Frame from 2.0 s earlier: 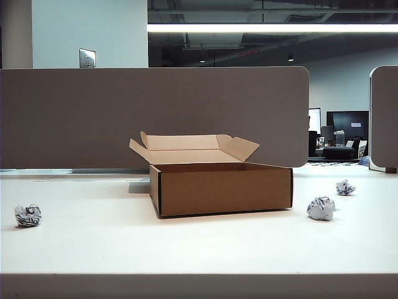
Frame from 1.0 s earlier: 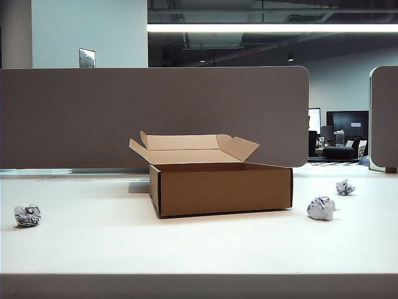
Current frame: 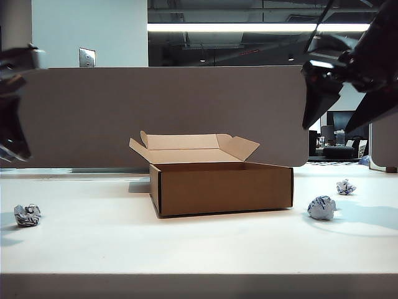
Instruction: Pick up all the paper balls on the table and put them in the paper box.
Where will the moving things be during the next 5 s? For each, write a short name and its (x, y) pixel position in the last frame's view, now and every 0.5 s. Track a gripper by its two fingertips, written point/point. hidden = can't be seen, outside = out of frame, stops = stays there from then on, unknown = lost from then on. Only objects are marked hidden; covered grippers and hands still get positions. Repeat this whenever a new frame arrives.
large blue-marked paper ball: (322, 208) (322, 208) (322, 208) (322, 208) (322, 208) (322, 208) (322, 208) (326, 209) (327, 209) (320, 191) (306, 163)
robot's left gripper: (10, 157)/(24, 157) (15, 188)/(39, 184) (2, 212)/(32, 210) (8, 209)/(38, 207) (10, 210)/(40, 207) (16, 207)/(46, 203) (12, 212)/(41, 208) (18, 223)/(39, 222) (29, 223)/(44, 221) (25, 222)/(41, 220) (62, 157)/(77, 154)
robot's right gripper: (306, 125)/(347, 129) (308, 154)/(356, 158) (311, 164)/(360, 166) (306, 181)/(355, 186) (293, 190)/(341, 194) (304, 212)/(341, 214) (305, 212)/(340, 214) (310, 212)/(336, 214) (315, 213)/(331, 213) (315, 212)/(329, 213) (296, 169)/(307, 170)

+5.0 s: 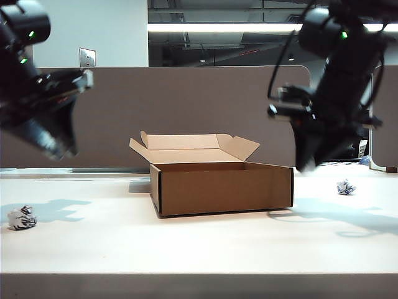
black-patterned crumpled paper ball: (22, 218) (22, 218) (22, 218) (22, 218) (22, 218) (22, 218) (22, 218) (22, 218) (32, 207) (60, 174) (149, 123)
large blue-marked paper ball: (307, 163) (262, 120) hidden hidden hidden hidden hidden hidden hidden hidden hidden
robot's left gripper: (61, 158)/(76, 155) (91, 138)/(106, 136) (31, 151)/(53, 153) (10, 181)/(32, 183) (16, 202)/(41, 206) (6, 210)/(30, 217) (10, 209)/(34, 216) (8, 225)/(23, 229) (13, 227)/(23, 230) (56, 185)/(63, 186) (155, 126)/(161, 123)
robot's right gripper: (297, 170)/(307, 171) (252, 120)/(261, 122) (230, 120)/(258, 127) (233, 124)/(261, 130) (236, 125)/(264, 130) (236, 125)/(264, 130) (236, 125)/(264, 130) (237, 125)/(265, 130) (238, 126)/(266, 130) (242, 127)/(270, 130) (275, 130)/(304, 129)

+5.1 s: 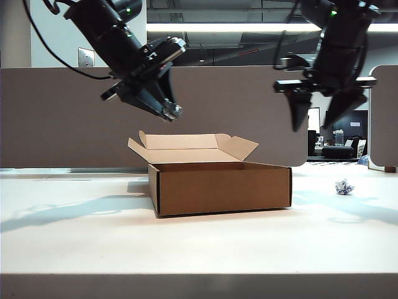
small blue-marked paper ball: (345, 188) (345, 188) (345, 188) (346, 187) (348, 187) (348, 186) (324, 160) (284, 116) hidden hidden hidden
robot's left gripper: (170, 121)/(177, 118) (169, 131)/(187, 123) (172, 125)/(191, 116) (172, 125)/(190, 117) (170, 125)/(188, 118) (170, 124)/(188, 117) (168, 125)/(186, 118) (167, 125)/(185, 119) (167, 126)/(178, 123) (104, 13)/(107, 12) outside
robot's right gripper: (295, 131)/(324, 128) (324, 115)/(353, 114) (330, 169)/(359, 166) (339, 180)/(367, 178) (337, 190)/(365, 189) (346, 189)/(355, 189) (340, 162)/(350, 162) (252, 121)/(260, 125) (240, 118)/(259, 127) (314, 11)/(314, 11) outside

